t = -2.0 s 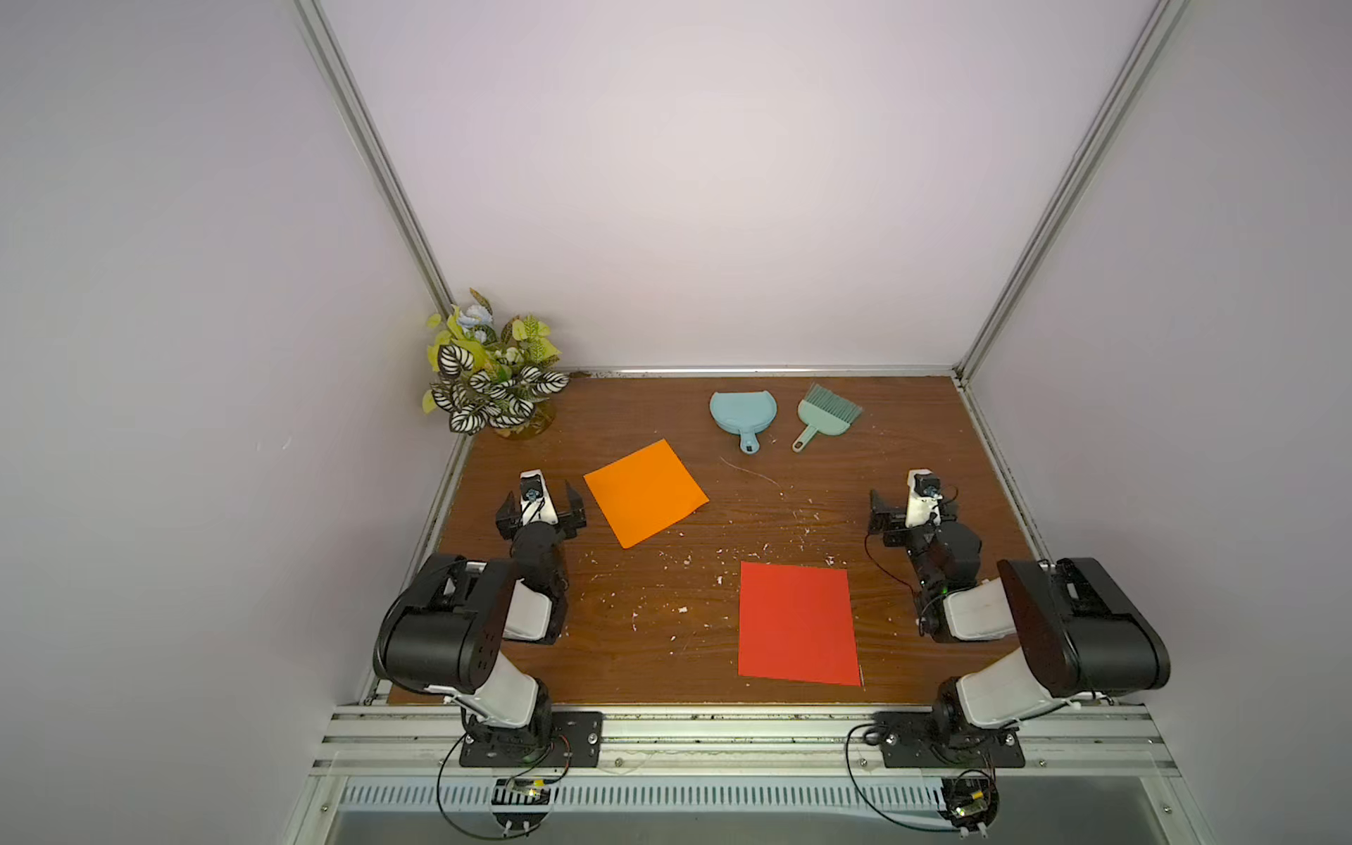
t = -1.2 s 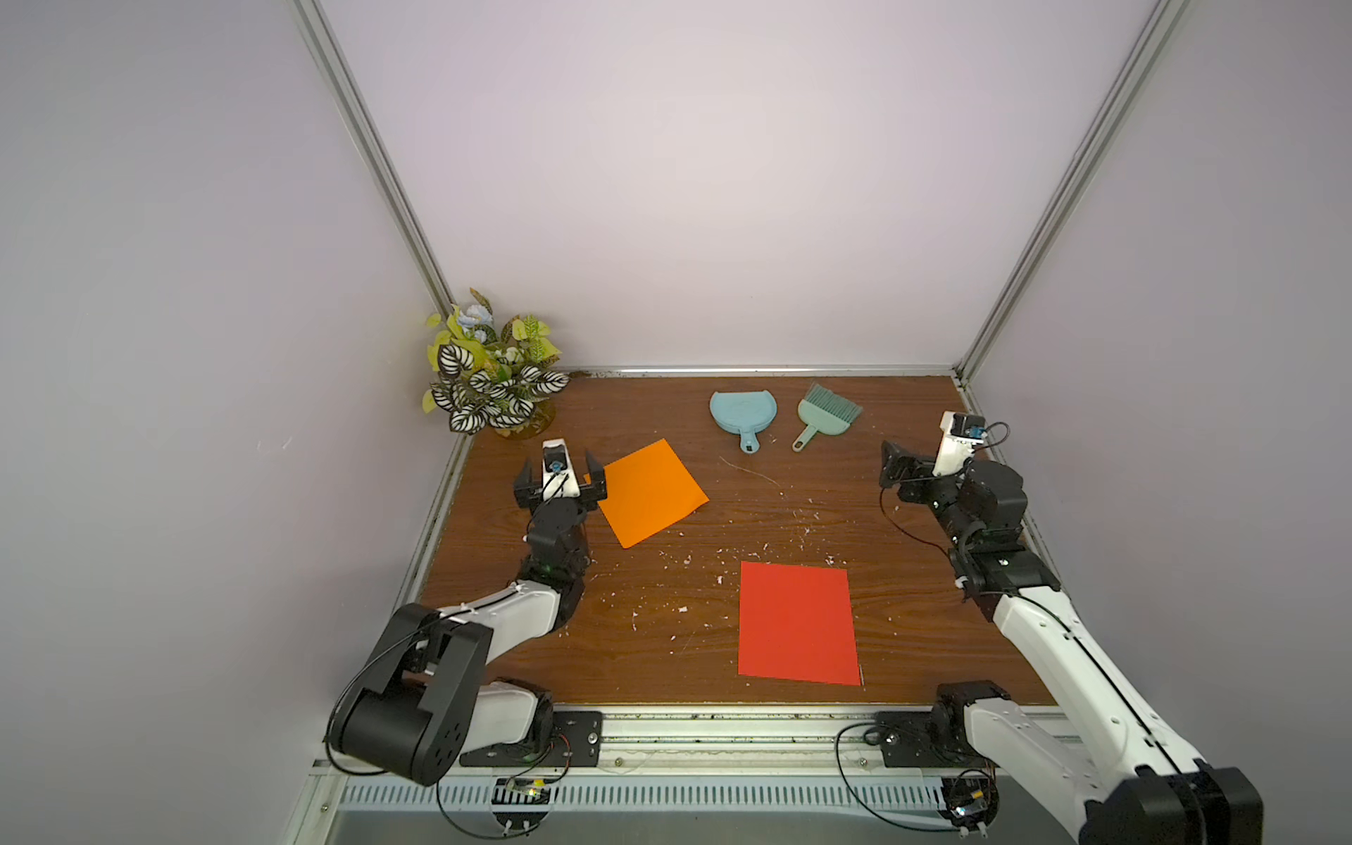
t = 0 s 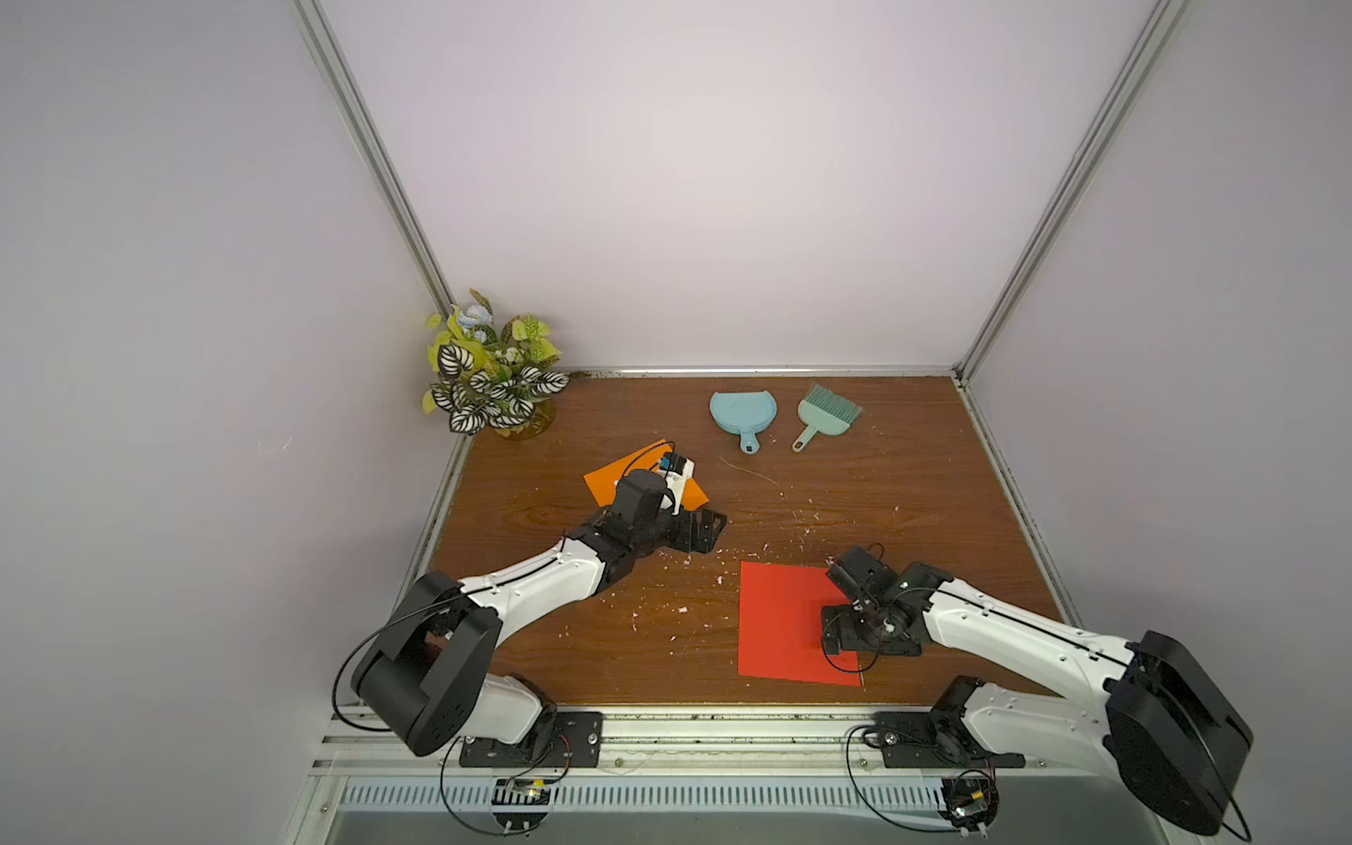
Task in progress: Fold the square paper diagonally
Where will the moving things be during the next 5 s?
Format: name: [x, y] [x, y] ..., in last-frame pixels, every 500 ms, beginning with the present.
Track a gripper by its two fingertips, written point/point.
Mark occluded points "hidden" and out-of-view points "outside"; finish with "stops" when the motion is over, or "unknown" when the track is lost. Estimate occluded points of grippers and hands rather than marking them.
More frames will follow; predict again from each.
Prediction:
red square paper: [796, 623] [781, 610] [763, 592] [760, 589] [759, 589] [758, 589] [757, 589] [742, 552] [733, 533] stops
robot's left gripper: [685, 508]/[726, 520] [681, 506]/[723, 515] [686, 519]/[724, 521] [694, 525]/[731, 528] [707, 532]/[742, 538] [705, 545]/[735, 548] [709, 550]/[732, 551] [717, 524]/[718, 524] [723, 502]/[723, 502] stops
robot's right gripper: [830, 642]/[886, 641] [816, 632]/[872, 630] [790, 605]/[843, 602] [789, 604]/[841, 600] [788, 604]/[841, 599] [788, 603]/[840, 598] [788, 603]/[840, 598] [788, 548]/[836, 541] [770, 488]/[790, 446] [749, 514]/[751, 473] [750, 499]/[750, 498]

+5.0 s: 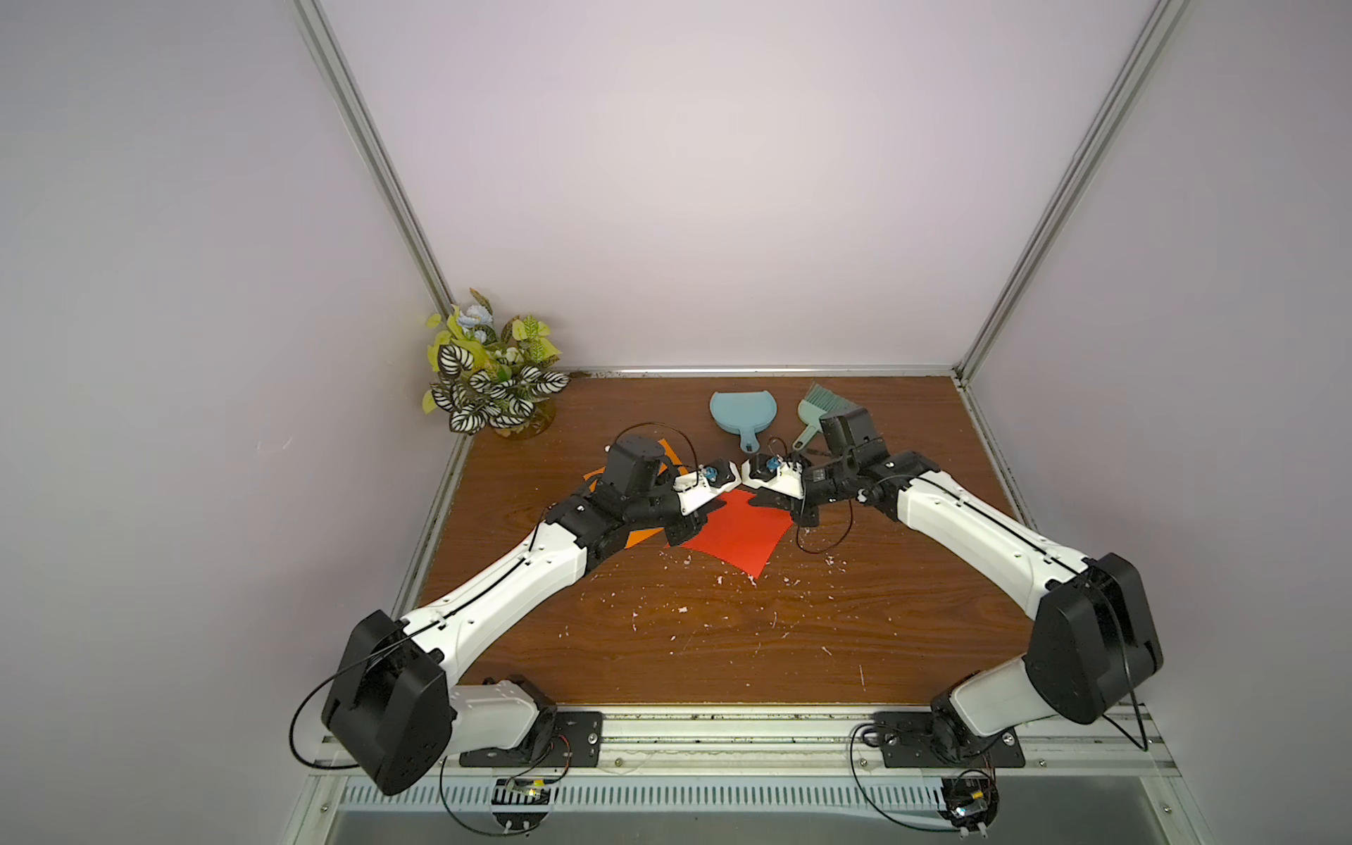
red square paper: [739, 530] [733, 499] [737, 505] [735, 467] [727, 393] [738, 391] [733, 403] [731, 403] [737, 393] stops
robot's left gripper: [722, 496]/[725, 503] [704, 451]/[724, 497] [727, 476]/[731, 488] [713, 436]/[714, 437] [727, 365]/[727, 365] stops
robot's right gripper: [750, 499]/[750, 498] [762, 486]/[762, 484] [763, 485]/[763, 483] [785, 470]/[802, 430] [809, 441]/[865, 404] [775, 432]/[826, 399] [760, 419]/[812, 385] [759, 429]/[800, 395] [761, 418]/[803, 389] [765, 417]/[811, 389] [772, 426]/[824, 398]

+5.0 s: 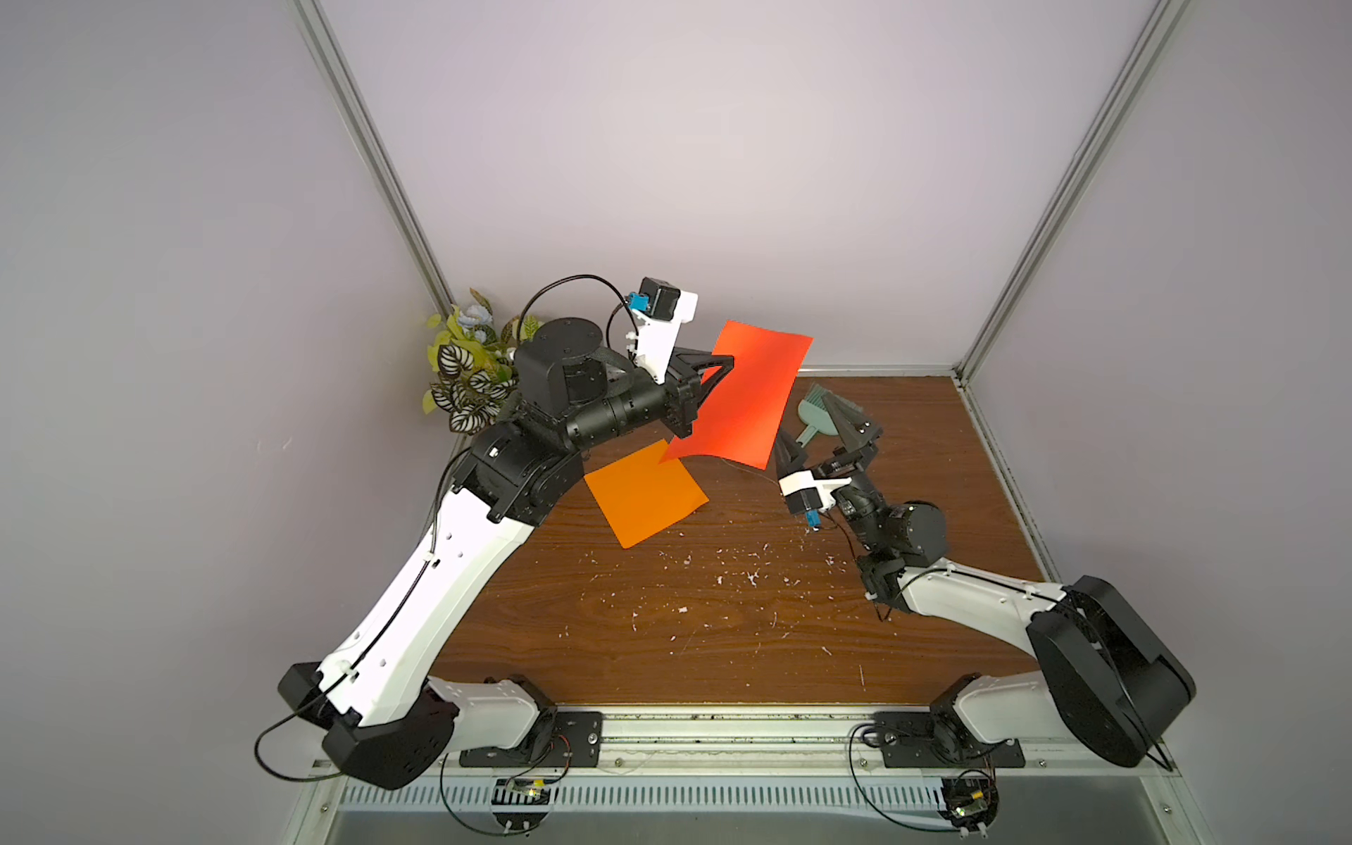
red square paper: [739, 395] [741, 391] [735, 393] [727, 409] [723, 424] [708, 477] [695, 549] [693, 562] [698, 564] stops
robot's left gripper: [732, 361]/[733, 361] [733, 355]/[733, 355] [728, 355]/[728, 355] [717, 364]/[717, 364] [721, 384]/[721, 384] [719, 452]/[719, 452] [703, 524]/[704, 525] [701, 543]/[701, 544] stops
robot's right gripper: [772, 426]/[824, 398] [756, 419]/[802, 389] [766, 420]/[814, 392] [749, 445]/[767, 415] [738, 460]/[742, 437] [730, 497]/[730, 494] [731, 559]/[730, 555] [724, 575]/[723, 571] [723, 565]/[722, 561] [729, 557]/[729, 554] [729, 553]/[729, 551]

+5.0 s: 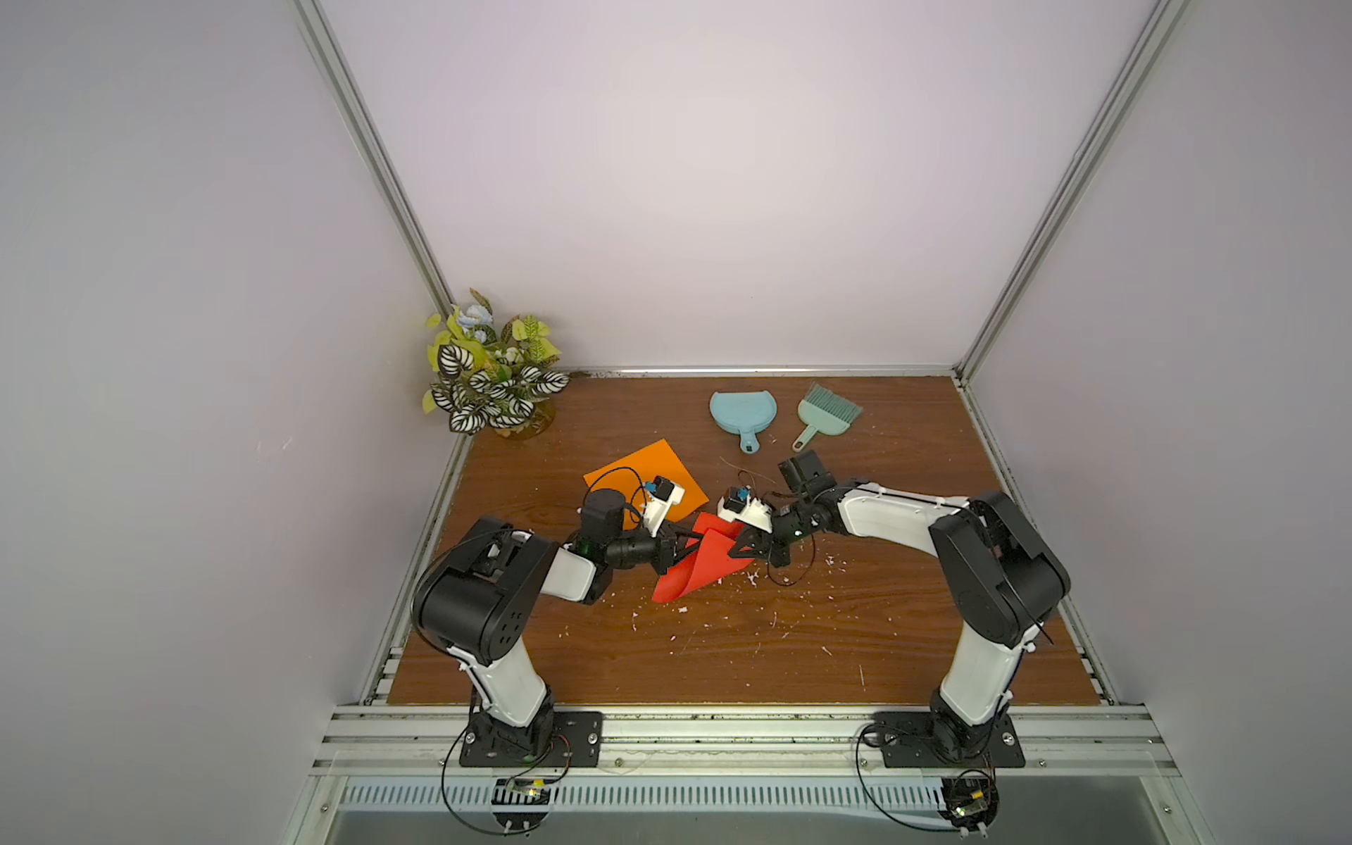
robot's right gripper: [729, 553]/[729, 551] [732, 556]/[733, 553] [732, 555]/[732, 552] [730, 551]/[731, 548] [726, 540]/[727, 537] [724, 533]/[724, 530] [725, 534]/[725, 528] [732, 535]/[733, 526] [729, 529]/[730, 521] stops

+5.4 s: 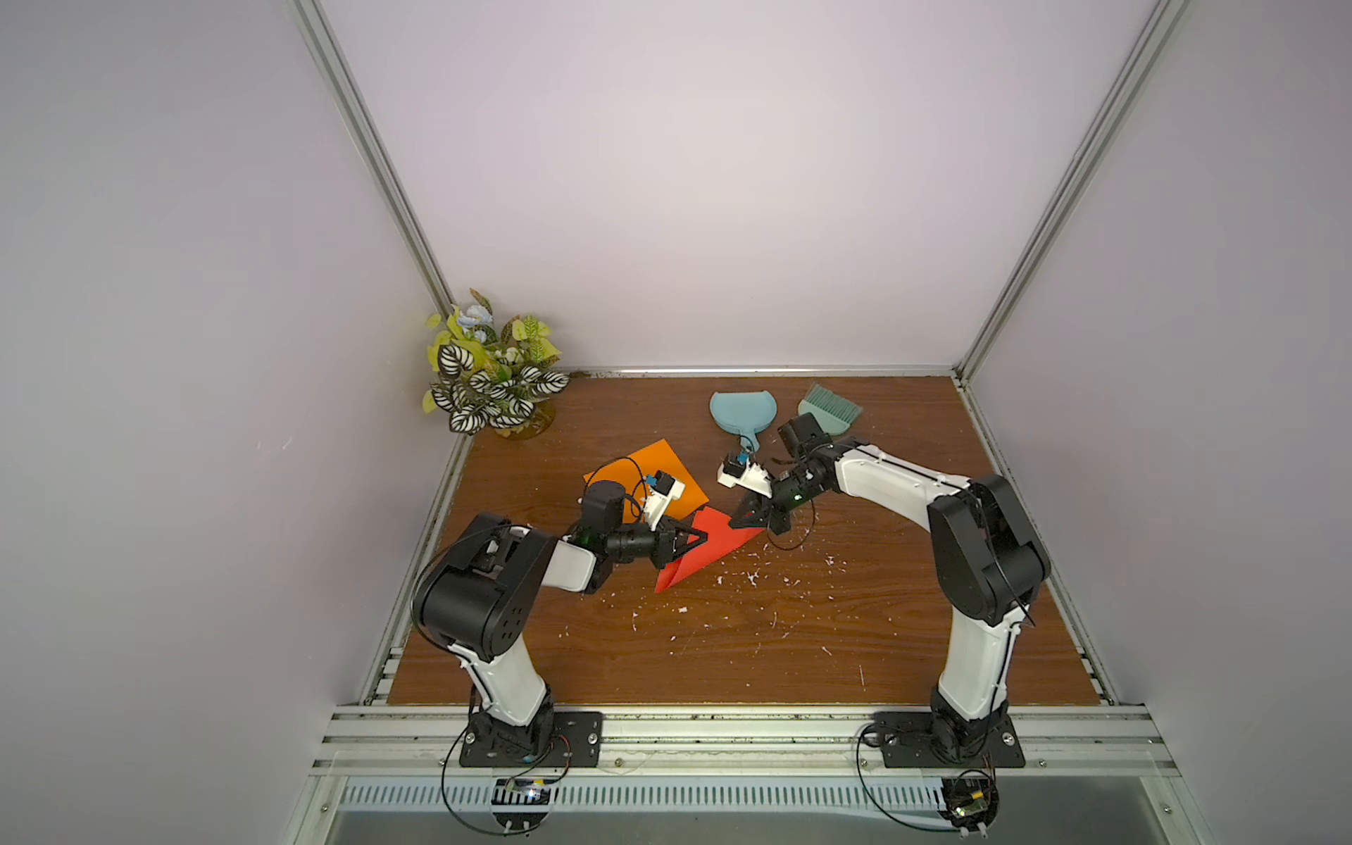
robot's right gripper: [730, 522]/[730, 521] [729, 523]/[729, 522] [728, 527]/[728, 525] [727, 529]/[727, 527] [726, 531]/[726, 529] [725, 528]/[725, 527] [725, 526]/[725, 525] [726, 529]/[726, 528] [726, 529]/[726, 528] [726, 529]/[726, 528] [751, 503]/[753, 476]

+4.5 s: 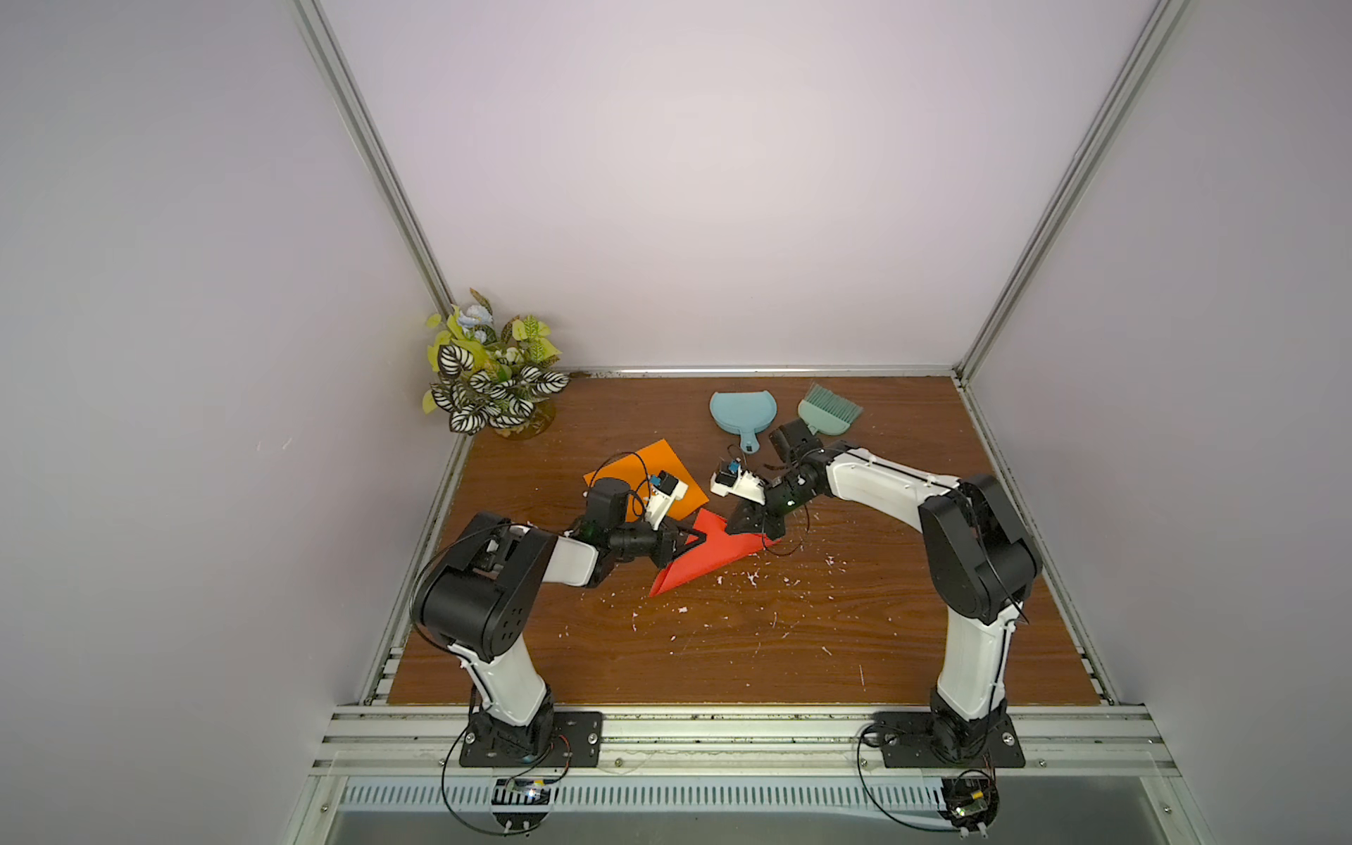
robot's right gripper: [726, 529]/[726, 528] [751, 503]/[753, 476] [734, 516]/[732, 492] [735, 520]/[732, 500] [757, 516]/[758, 497] [758, 537]/[760, 522] [752, 535]/[756, 521] [749, 537]/[753, 524] [745, 539]/[747, 529] stops

